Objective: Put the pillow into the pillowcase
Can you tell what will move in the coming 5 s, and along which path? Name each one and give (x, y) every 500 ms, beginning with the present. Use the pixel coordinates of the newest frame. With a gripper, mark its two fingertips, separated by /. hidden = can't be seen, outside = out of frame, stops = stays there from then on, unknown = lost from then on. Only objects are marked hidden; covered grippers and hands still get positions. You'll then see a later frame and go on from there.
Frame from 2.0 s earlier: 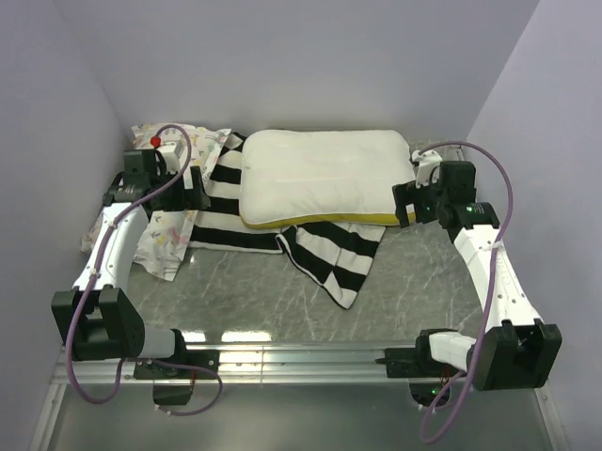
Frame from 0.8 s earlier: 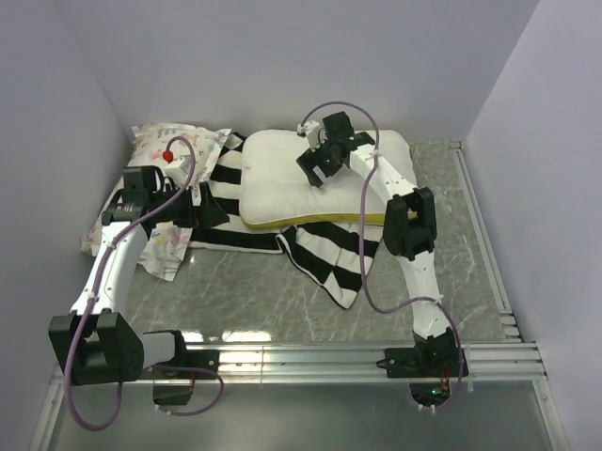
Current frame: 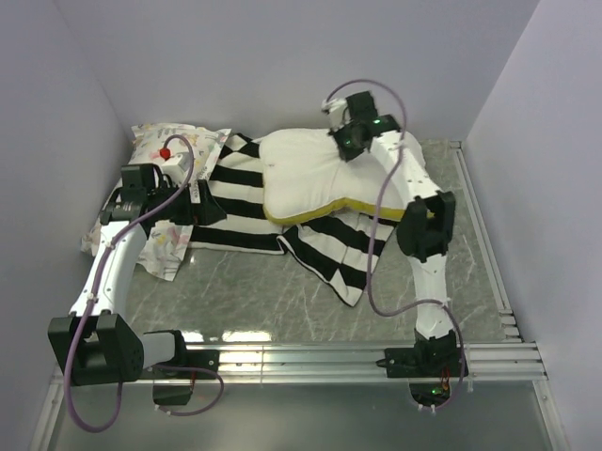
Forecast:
white pillow with yellow edge: (342, 174) (406, 187) (414, 265) (414, 264) (427, 254) (451, 236) (456, 239) (456, 239) (454, 240) (448, 243) (448, 243)
robot's left gripper: (202, 214)/(226, 214) (197, 191)/(222, 195) (198, 189)/(223, 193) (202, 191)/(226, 196) (236, 179)/(258, 189) (313, 182)/(329, 189) (350, 213)/(363, 221) (348, 211)/(356, 215) (344, 210)/(344, 210) (337, 196)/(339, 196) (314, 199)/(328, 202)
robot's right gripper: (342, 156)/(342, 156) (424, 144)/(424, 144) (410, 244)/(411, 243) (382, 222)/(411, 217) (397, 225)/(397, 225) (451, 210)/(451, 210) (461, 215)/(461, 215) (461, 215)/(461, 215) (457, 215)/(457, 215) (445, 217)/(445, 217) (445, 218)/(445, 218)

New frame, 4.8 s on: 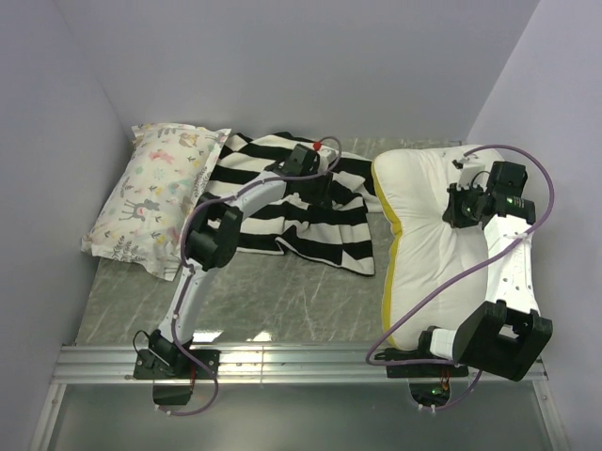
white pillow with yellow edge: (448, 243) (448, 243) (448, 244) (442, 248) (426, 253) (414, 257) (402, 262) (384, 269) (379, 269) (382, 258) (385, 246)
black and white striped pillowcase: (289, 200) (289, 200) (289, 200) (288, 200) (285, 201) (281, 201) (275, 205) (268, 213) (263, 219) stops
robot's left gripper: (323, 204)/(331, 206) (322, 190)/(340, 198) (309, 189)/(326, 199) (307, 187)/(310, 188) (311, 187)/(311, 187) (307, 203)/(307, 203) (317, 189)/(317, 189) (290, 238)/(290, 238) (286, 234)/(286, 234) (287, 233)/(287, 233) (290, 230)/(290, 230)
robot's right gripper: (445, 218)/(445, 218) (445, 218)/(445, 218) (446, 219)/(446, 219) (433, 221)/(433, 221) (386, 231)/(386, 231) (413, 220)/(413, 220) (379, 243)/(379, 243) (358, 264)/(358, 264) (357, 250)/(377, 229) (411, 271)/(437, 257) (447, 285)/(447, 285)

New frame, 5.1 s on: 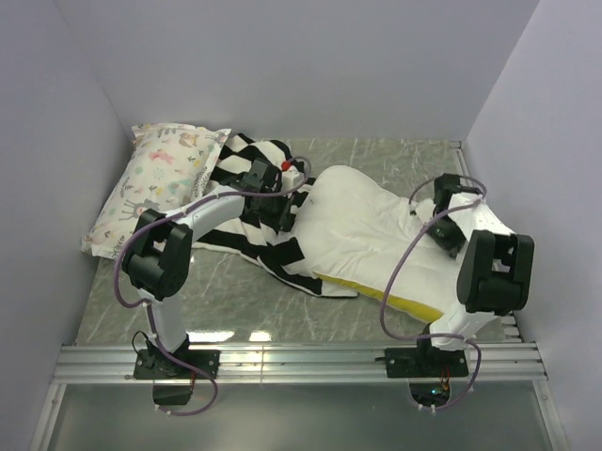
white pillow with yellow edge: (386, 243) (385, 227) (385, 227) (396, 240) (406, 259) (409, 263) (407, 267) (398, 270) (388, 273) stops
black and white striped pillowcase: (263, 217) (264, 215) (264, 215) (266, 225) (269, 230) (270, 231) (268, 232) (264, 231) (259, 235) stops
robot's left gripper: (290, 231)/(290, 231) (292, 234)/(292, 234) (293, 233)/(293, 233) (282, 218)/(287, 219) (298, 205)/(310, 209) (309, 244)/(316, 247) (291, 201)/(291, 201) (301, 199)/(301, 199) (303, 183)/(304, 183) (291, 192)/(300, 193) (292, 200)/(297, 201)
robot's right gripper: (453, 256)/(453, 256) (422, 194)/(445, 171) (338, 216)/(357, 199) (359, 224)/(359, 224) (368, 241)/(368, 241) (372, 245)/(372, 245) (371, 248)/(371, 248) (354, 253)/(354, 253) (339, 264)/(339, 264) (336, 269)/(336, 269) (336, 269)/(336, 269)

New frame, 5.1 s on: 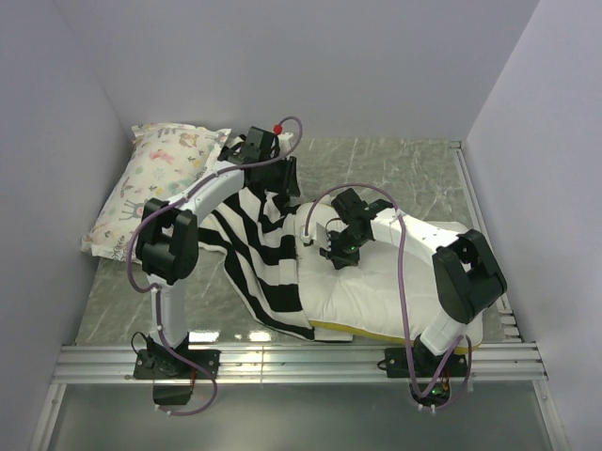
robot's left gripper: (293, 194)/(300, 195) (296, 203)/(302, 204) (305, 199)/(305, 199) (302, 189)/(310, 191) (289, 211)/(291, 211) (296, 207)/(303, 207) (292, 217)/(299, 218) (283, 222)/(292, 223) (284, 227)/(285, 227) (307, 198)/(307, 198) (338, 212)/(338, 212)

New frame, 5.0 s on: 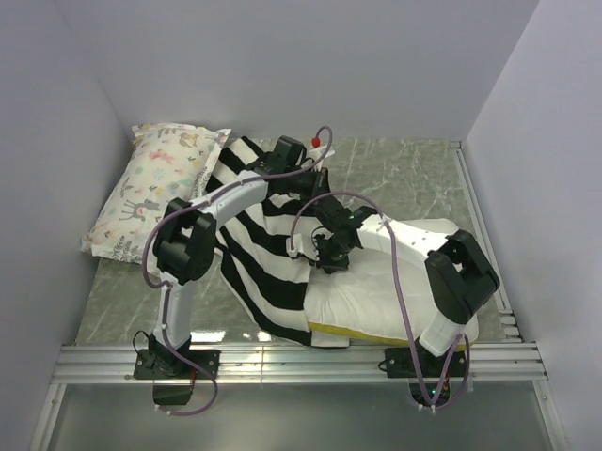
white pillow with yellow edge: (383, 276) (388, 268) (392, 260) (390, 257) (378, 256) (367, 256) (361, 257) (369, 260) (371, 259) (360, 253) (350, 246)
black and white striped pillowcase: (268, 239) (269, 233) (270, 228) (270, 223) (267, 216) (265, 209) (264, 209) (266, 212) (267, 212) (264, 206) (258, 201)
robot's left gripper: (338, 211)/(338, 211) (326, 175)/(334, 177) (242, 174)/(265, 177) (246, 235)/(269, 248) (278, 231)/(293, 239) (290, 231)/(290, 231) (320, 253)/(320, 253) (284, 233)/(298, 241) (237, 214)/(256, 219) (236, 237)/(257, 244) (272, 240)/(283, 272)
robot's right gripper: (327, 273)/(327, 273) (339, 233)/(340, 232) (347, 234)/(361, 213) (337, 288)/(344, 274) (313, 259)/(313, 259) (308, 260)/(308, 260) (306, 244)/(306, 244) (317, 242)/(336, 230) (316, 286)/(331, 262) (313, 224)/(313, 224) (309, 216)/(309, 216)

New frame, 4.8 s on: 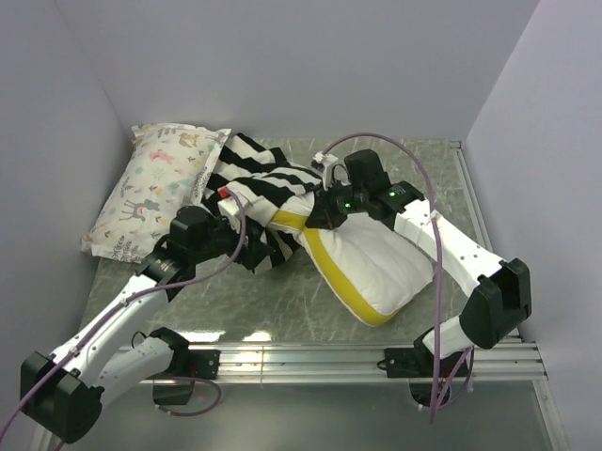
white pillow with yellow edge: (350, 247) (349, 245) (350, 247) (349, 251) (353, 264) (355, 268) (357, 271) (357, 272) (359, 273) (367, 276) (368, 276)
black and white striped pillowcase: (259, 201) (256, 200) (257, 202) (255, 205) (257, 212) (262, 220) (262, 222) (262, 222) (265, 224) (263, 233) (263, 233)
robot's left gripper: (254, 231)/(273, 249) (292, 266)/(285, 293) (299, 238)/(287, 256) (322, 251)/(322, 251) (335, 300)/(330, 310) (298, 243)/(306, 262) (272, 236)/(285, 243) (281, 238)/(285, 240) (313, 251)/(313, 251) (308, 278)/(309, 278) (318, 191)/(334, 205)
robot's right gripper: (308, 222)/(308, 222) (306, 218)/(306, 218) (307, 221)/(307, 221) (303, 219)/(303, 219) (293, 255)/(293, 255) (297, 261)/(298, 261) (309, 251)/(315, 247) (320, 272)/(322, 271) (317, 269)/(318, 269) (321, 265)/(325, 265) (360, 214)/(381, 209)

